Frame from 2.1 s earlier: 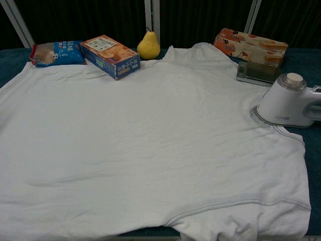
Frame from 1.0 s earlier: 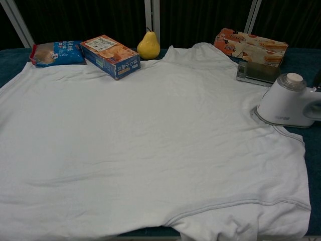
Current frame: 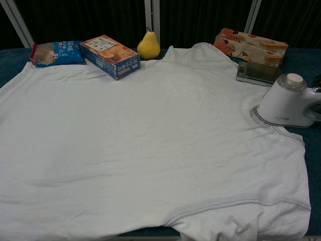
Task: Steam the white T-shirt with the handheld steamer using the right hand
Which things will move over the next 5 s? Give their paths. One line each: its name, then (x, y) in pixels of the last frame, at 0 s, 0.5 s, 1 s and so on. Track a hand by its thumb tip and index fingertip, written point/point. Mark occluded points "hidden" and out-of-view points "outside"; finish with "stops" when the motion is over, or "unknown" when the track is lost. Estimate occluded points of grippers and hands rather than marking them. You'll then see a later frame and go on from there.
white handheld steamer: (299, 102) (299, 104) (296, 104) (288, 93) (262, 95) (225, 108) (205, 113) (206, 111) (222, 102) (180, 111) (200, 106)
right robot hand: (320, 110)/(314, 88) (319, 112)/(312, 90) (318, 113)/(308, 90) (314, 102)/(302, 78) (288, 99)/(266, 76) (248, 105)/(221, 86) (227, 112)/(203, 92) (226, 114)/(206, 91) (242, 105)/(222, 83) (202, 114)/(180, 90) (218, 109)/(199, 87)

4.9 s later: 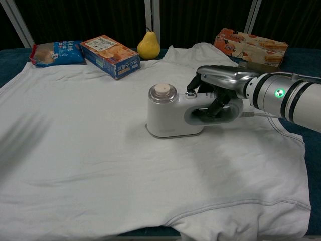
white handheld steamer: (190, 110) (226, 85) (214, 63) (202, 97) (224, 95) (220, 87) (202, 106) (224, 112) (272, 101) (314, 83) (317, 94)
left robot hand: outside (22, 146)/(56, 113) (42, 144)/(71, 134) (40, 154)/(66, 143) (37, 154)/(63, 143) (35, 150)/(61, 139) (35, 150)/(62, 139) (37, 149)/(64, 137) (36, 142)/(63, 131) (25, 123)/(52, 113) (21, 119)/(49, 110)
right robot hand: (209, 114)/(190, 92) (245, 89)/(226, 66) (237, 68)/(216, 43) (223, 99)/(201, 76) (242, 98)/(223, 76) (240, 92)/(221, 67) (225, 112)/(203, 86) (247, 119)/(226, 94) (285, 115)/(265, 89) outside outside

